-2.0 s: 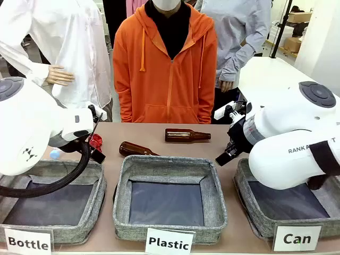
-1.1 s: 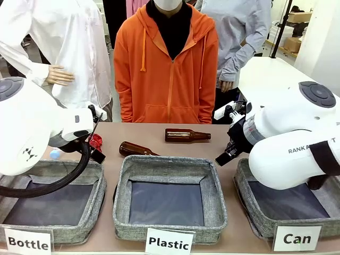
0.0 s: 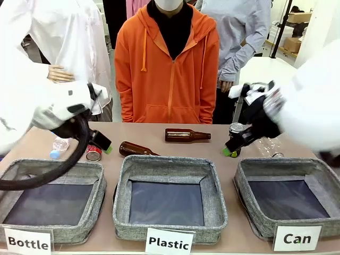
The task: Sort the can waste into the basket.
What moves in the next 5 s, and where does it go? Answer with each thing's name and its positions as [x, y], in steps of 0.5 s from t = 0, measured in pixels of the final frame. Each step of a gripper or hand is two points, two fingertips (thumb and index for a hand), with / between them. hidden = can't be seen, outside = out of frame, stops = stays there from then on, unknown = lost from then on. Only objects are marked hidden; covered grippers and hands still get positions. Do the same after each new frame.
brown glass bottle: [139, 152] [139, 152] [139, 152] [139, 152] [139, 152] [139, 152] [139, 152] [119, 154] [85, 157] [55, 182] [65, 195]
hand on the left: outside outside outside outside [136, 125]/[134, 132] [147, 112]/[147, 118] [143, 131]/[144, 140] [121, 146]/[116, 155] [92, 150]/[75, 156] [68, 174]/[40, 182] [82, 162]/[59, 172]
robot's left gripper: [109, 151]/[87, 142] [47, 128]/[36, 134] outside outside outside outside outside outside outside outside outside
robot's right gripper: [246, 144]/[226, 152] [307, 130]/[301, 122] outside outside outside outside [313, 133]/[309, 140] [309, 128]/[304, 138] [291, 123]/[291, 138] [274, 128]/[274, 142] [257, 129]/[256, 142]

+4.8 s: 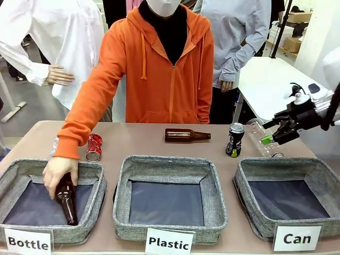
brown glass bottle: [66, 196] [63, 194] [59, 195] [56, 196] [53, 197] [46, 200] [50, 199] [54, 197] stops
black Pepsi can: [235, 140] [235, 140] [235, 140] [235, 140] [235, 140] [234, 141] [268, 148] [302, 155] [323, 163] [310, 191] [293, 209]
large clear plastic bottle: [265, 139] [265, 139] [265, 139] [265, 139] [265, 139] [265, 139] [265, 139] [265, 139] [263, 139] [228, 135] [184, 159]
hand on the left: [75, 184]/[53, 198] [91, 127]/[68, 134] [130, 102]/[121, 108] [163, 81]/[164, 88] [160, 82]/[162, 89] [172, 81]/[174, 88] [174, 82]/[176, 89] [175, 82]/[177, 89] [175, 82]/[178, 90] [173, 83]/[176, 90] [169, 85]/[172, 93]
hand on the right: outside outside outside outside outside outside outside [251, 137]/[276, 137] [249, 137]/[275, 137] [218, 129]/[239, 132] [177, 153]/[190, 161]
robot's left gripper: outside outside outside outside/[5, 136] outside stops
robot's right gripper: [264, 128]/[262, 141] [249, 131]/[248, 144] [242, 131]/[240, 143] [235, 136]/[234, 147] [229, 142]/[229, 145] [229, 143]/[229, 143] [232, 128]/[233, 133] [272, 138]/[280, 145] [334, 175]/outside [321, 163]/outside [312, 157]/[337, 178]

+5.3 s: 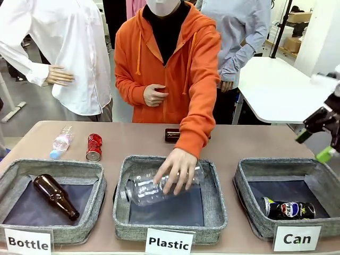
large clear plastic bottle: [163, 185] [166, 197] stops
small blue-capped plastic bottle: [62, 142] [62, 142] [62, 142] [62, 142] [62, 142] [62, 142] [62, 142] [62, 143] [69, 134] [106, 142] [147, 166]
hand on the left: [165, 87]/[168, 95] [166, 86]/[169, 94] [169, 85]/[172, 93] [166, 83]/[170, 91] [161, 84]/[165, 91] [159, 89]/[161, 96] [124, 112]/[118, 116] [72, 145]/[53, 146] [74, 144]/[54, 144] [117, 143]/[108, 145] [166, 151]/[171, 156]
hand on the right: [155, 182]/[165, 193] [167, 168]/[173, 175] [193, 101]/[193, 105] outside outside outside outside outside outside outside outside
robot's left gripper: outside outside outside outside outside [5, 86]/[7, 116] [68, 100]/[45, 113] [74, 110]/[49, 118] [41, 93]/[20, 105] outside [7, 112]/outside
robot's right gripper: [299, 145]/[319, 162] [303, 106]/[329, 107] [301, 101]/[330, 99] stops

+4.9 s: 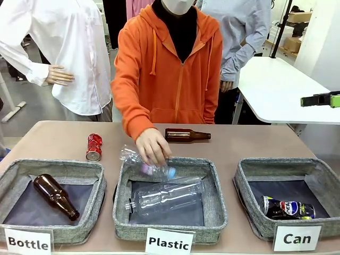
brown glass bottle: [55, 196] [55, 196] [55, 196] [55, 196] [55, 196] [55, 196] [55, 196] [52, 198] [47, 200] [39, 203] [29, 208]
brown glass bottle: [186, 135] [186, 135] [186, 135] [186, 135] [186, 135] [186, 135] [167, 132] [129, 154] [92, 180] [71, 196] [72, 195]
large clear plastic bottle: [166, 197] [166, 203] stops
small blue-capped plastic bottle: [147, 164] [148, 177] [146, 189] stops
hand on the left: [166, 153]/[171, 157] [168, 145]/[172, 152] [163, 93]/[161, 96] [161, 98]/[160, 101] [158, 103]/[159, 107] [181, 132]/[185, 140] [157, 126]/[159, 137] [127, 144]/[120, 154] [99, 169]/[81, 177] [99, 158]/[83, 165] [150, 103]/[149, 108]
robot's left gripper: outside [67, 113]/[49, 126] [62, 112]/[43, 124] outside [58, 119]/[37, 131] [95, 126]/[71, 133] [100, 141]/[77, 144] [66, 112]/[42, 120] outside outside outside

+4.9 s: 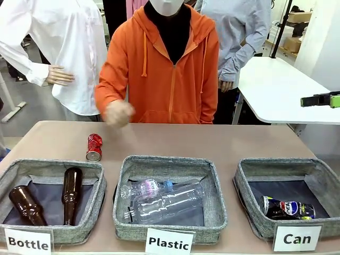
crushed red can: [94, 148] [94, 148] [94, 148] [94, 148] [94, 148] [94, 148] [93, 144] [88, 133] [41, 130] [16, 139] [46, 140]
hand on the left: [132, 108]/[131, 114] [168, 98]/[168, 101] [168, 97]/[168, 101] [169, 97]/[169, 102] [176, 98]/[176, 102] [181, 98]/[181, 102] stops
robot's left gripper: outside [44, 110]/[22, 124] [94, 132]/[71, 137] [102, 151]/[80, 151] [106, 150]/[84, 151] [102, 150]/[92, 151] [101, 149]/[92, 150] [98, 134]/[88, 136] [56, 128]/[47, 128] [21, 149]/[16, 146] [43, 153]/[39, 148]
robot's right gripper: [303, 102]/[331, 100] [303, 102]/[331, 100] [303, 103]/[331, 100] [303, 103]/[331, 100] [303, 103]/[331, 101] [303, 103]/[331, 101] [303, 103]/[331, 101] [303, 102]/[331, 101] [303, 102]/[331, 100] [303, 102]/[331, 100] [306, 109]/[335, 108]

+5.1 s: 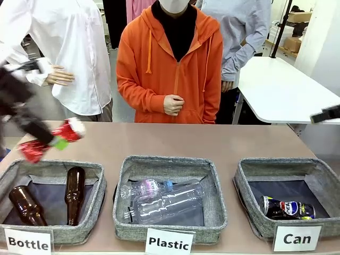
crushed red can: [52, 140] [181, 121] [261, 139] [287, 155] [285, 180] [283, 185] stops
robot's left gripper: [62, 150]/[59, 144] [187, 131]/[181, 122] [272, 150]/[265, 139] [306, 166]/[298, 154] [307, 171]/[294, 152] [301, 167]/[283, 142] [229, 131]/[209, 115] [139, 104]/[121, 106] [79, 98]/[72, 120] [68, 103]/[66, 128] [71, 101]/[68, 126]
robot's right gripper: [312, 118]/outside outside outside outside outside outside outside [281, 132]/[280, 131] [254, 131]/[250, 120] [254, 113]/[255, 94] [251, 115]/[252, 97]

